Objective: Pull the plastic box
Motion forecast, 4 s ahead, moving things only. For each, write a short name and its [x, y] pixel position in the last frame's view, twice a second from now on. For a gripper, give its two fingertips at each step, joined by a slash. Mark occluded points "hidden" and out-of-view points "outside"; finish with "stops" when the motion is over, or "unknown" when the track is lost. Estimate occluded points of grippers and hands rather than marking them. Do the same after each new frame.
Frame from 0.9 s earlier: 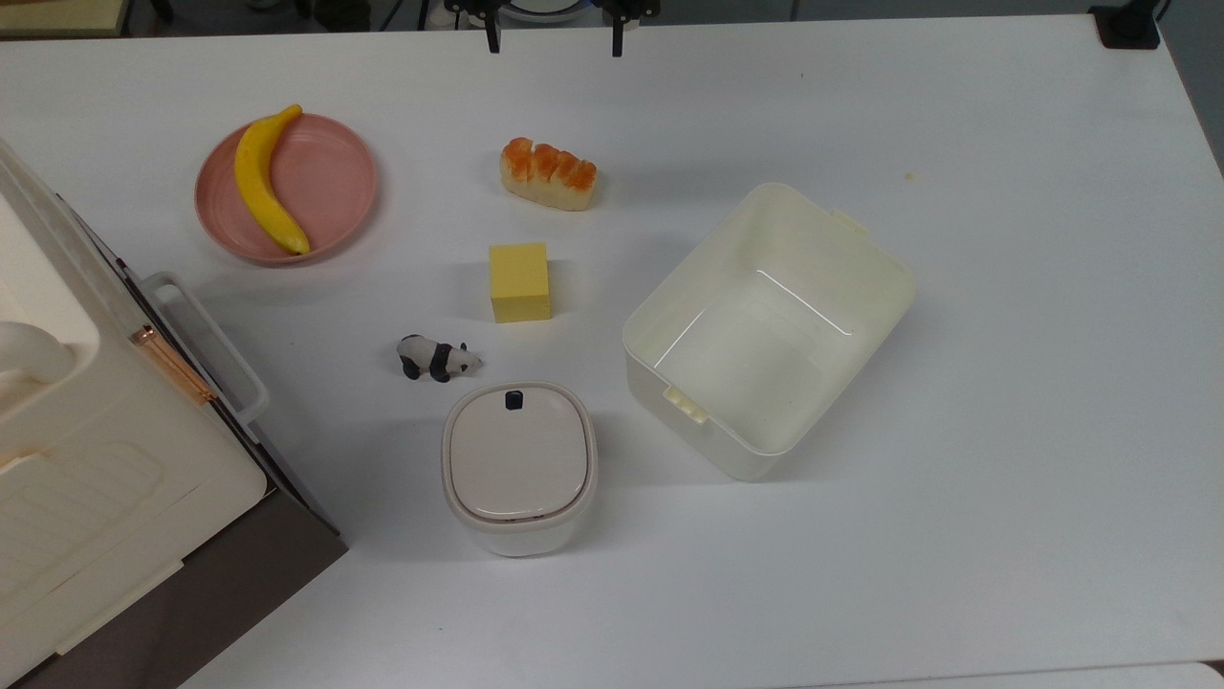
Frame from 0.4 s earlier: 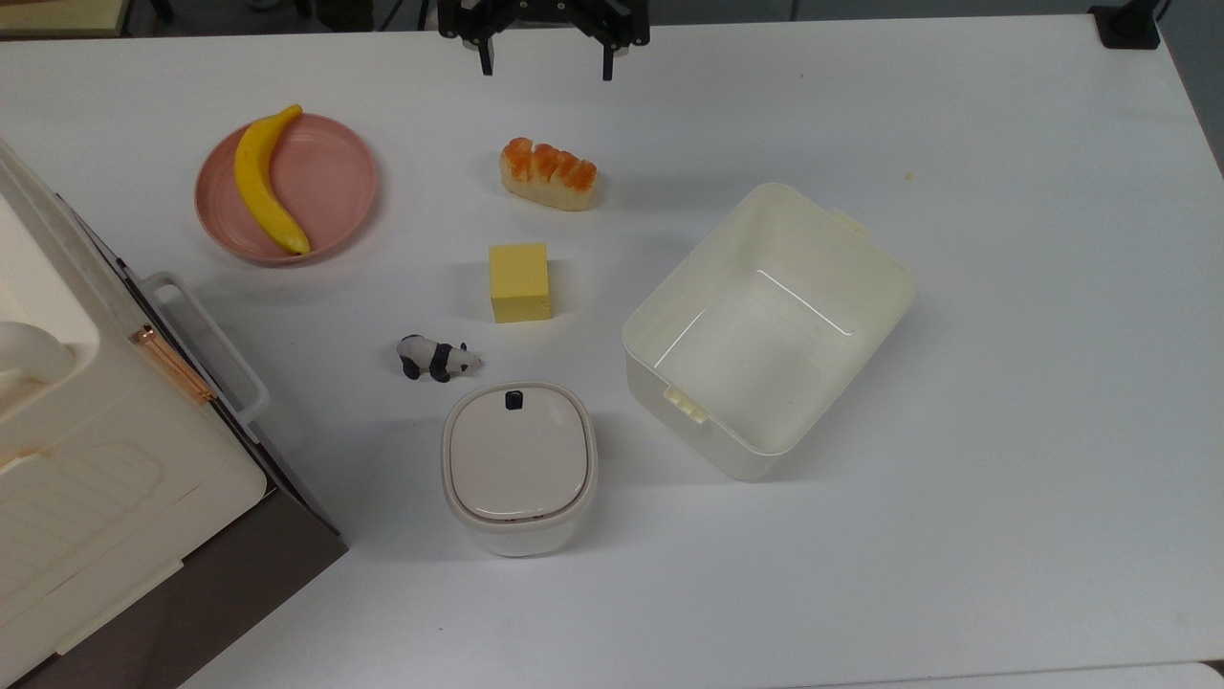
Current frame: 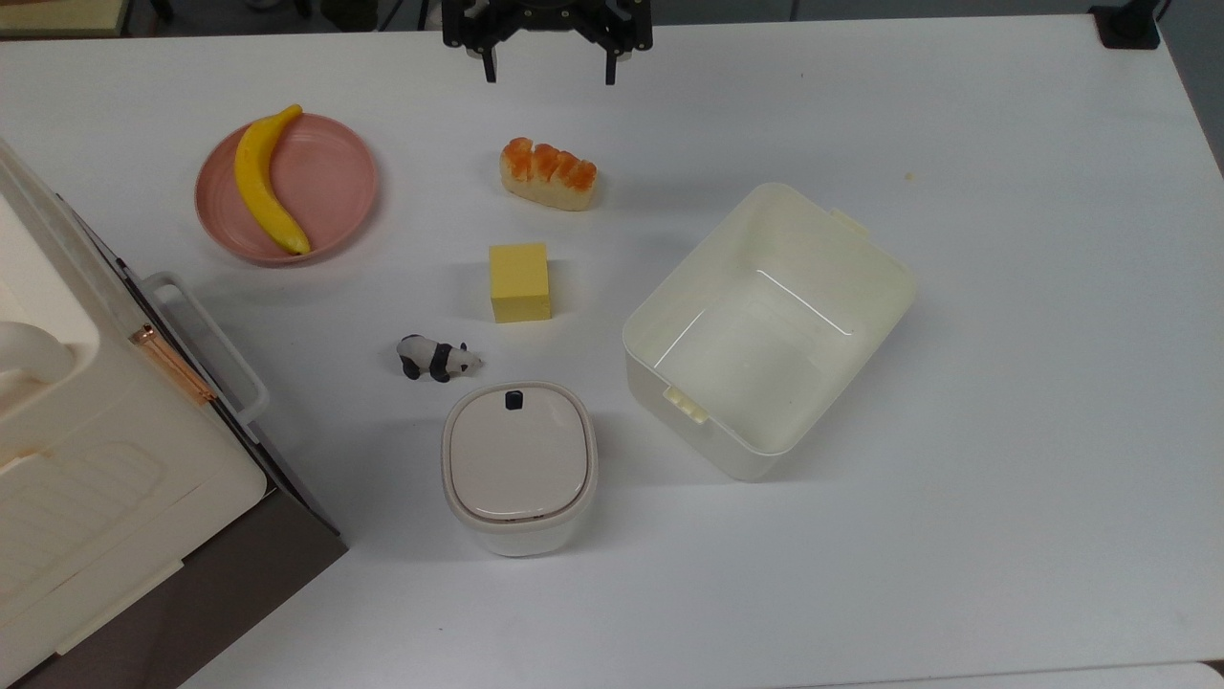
translucent plastic box: [767, 331] [767, 331] [767, 331] [767, 331] [767, 331] [769, 331] [742, 317] [732, 312] [732, 312]
gripper: [498, 75]/[604, 77] [517, 148]/[615, 146] [505, 237]/[592, 226] [497, 261]/[581, 245] [621, 252]/[707, 208] [709, 307]/[775, 255] [648, 273]/[703, 211] [613, 240]/[675, 181] [493, 172]/[593, 153]

